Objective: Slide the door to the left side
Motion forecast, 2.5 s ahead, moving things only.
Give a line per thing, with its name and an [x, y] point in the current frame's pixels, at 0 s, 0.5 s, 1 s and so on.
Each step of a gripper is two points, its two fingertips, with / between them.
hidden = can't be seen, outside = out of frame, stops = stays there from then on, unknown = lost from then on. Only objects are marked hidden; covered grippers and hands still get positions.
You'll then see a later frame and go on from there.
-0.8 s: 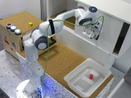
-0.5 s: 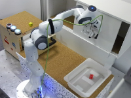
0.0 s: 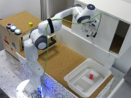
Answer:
white sliding cabinet door: [93, 26] [90, 24] [87, 23] [84, 21] [80, 20] [77, 18]
gripper: [91, 29]/[88, 28] [88, 28]/[86, 27] [85, 26]/[82, 25] [81, 25]/[79, 24] [78, 23]/[75, 22] [74, 21]/[72, 20]

